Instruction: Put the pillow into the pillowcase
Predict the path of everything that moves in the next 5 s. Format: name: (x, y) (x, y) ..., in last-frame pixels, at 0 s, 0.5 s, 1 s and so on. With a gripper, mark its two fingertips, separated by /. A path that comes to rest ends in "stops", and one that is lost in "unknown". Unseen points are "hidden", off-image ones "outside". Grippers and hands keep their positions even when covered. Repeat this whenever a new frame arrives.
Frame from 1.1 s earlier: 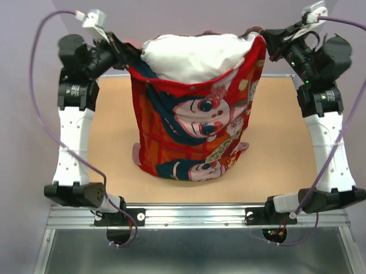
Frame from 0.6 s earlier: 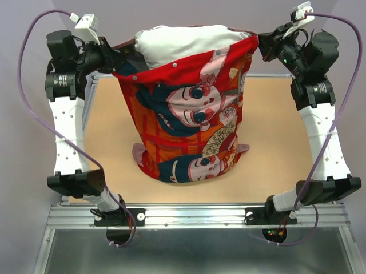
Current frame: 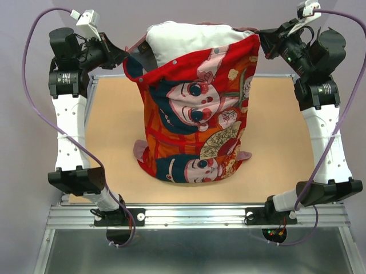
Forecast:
white pillow: (196, 101) (198, 101) (200, 102) (192, 74) hidden hidden hidden hidden hidden hidden hidden
red cartoon-print pillowcase: (194, 107) (196, 107) (198, 107) (188, 71) (189, 68) (186, 64) (171, 62) (173, 73) (178, 98) (184, 125) (191, 143)
robot's left gripper: (127, 53)/(127, 53) (127, 60)/(133, 61) (132, 43)/(132, 43) outside outside outside outside outside outside (148, 45)/(153, 45) (126, 45)/(144, 49)
robot's right gripper: (259, 29)/(259, 29) (260, 24)/(260, 24) (266, 21)/(266, 21) outside outside outside outside outside outside (271, 70)/(271, 70) (271, 133)/(271, 133)

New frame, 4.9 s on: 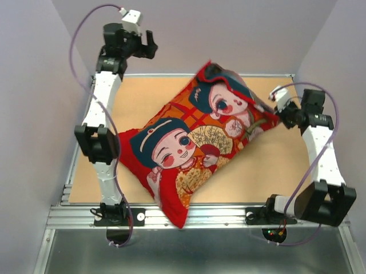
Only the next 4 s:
red cartoon-print pillowcase: (190, 143) (194, 147) (196, 146) (196, 145) (197, 145) (202, 120) (200, 110) stops
robot's left gripper: (139, 42)/(157, 47) (134, 93)/(148, 102) (143, 113)/(153, 125) (150, 121)/(159, 132) (148, 131)/(158, 141) (154, 87)/(167, 94) (112, 72)/(130, 77) (122, 119)/(139, 124) (122, 120)/(140, 126)
robot's right gripper: (280, 118)/(280, 118) (274, 153)/(277, 149) (259, 82)/(263, 79) (265, 106)/(267, 105) (255, 105)/(262, 100) (238, 121)/(245, 119) (246, 106)/(259, 98) (240, 138)/(255, 130) (240, 138)/(255, 130)

